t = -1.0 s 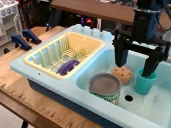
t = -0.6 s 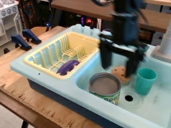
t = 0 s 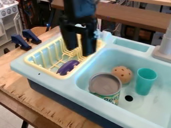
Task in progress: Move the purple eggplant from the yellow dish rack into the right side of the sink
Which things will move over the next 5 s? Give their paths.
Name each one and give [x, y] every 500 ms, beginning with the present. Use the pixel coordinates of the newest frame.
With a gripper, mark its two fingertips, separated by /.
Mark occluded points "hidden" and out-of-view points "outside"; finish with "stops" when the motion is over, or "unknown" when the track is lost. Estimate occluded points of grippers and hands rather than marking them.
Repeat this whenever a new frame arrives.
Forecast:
purple eggplant: [67, 68] [67, 68] [67, 68] [68, 68] [68, 67] [67, 64] [80, 59] [117, 64] [142, 88] [150, 102] [147, 106]
black robot gripper: [71, 50]/[87, 56] [53, 48]/[66, 53] [51, 57]/[64, 61] [57, 63]/[68, 68] [63, 66]/[73, 70] [63, 63]/[75, 67] [76, 58]/[90, 64] [110, 64]/[128, 72] [135, 86]/[153, 98] [142, 99]/[161, 113] [140, 100]/[159, 115]

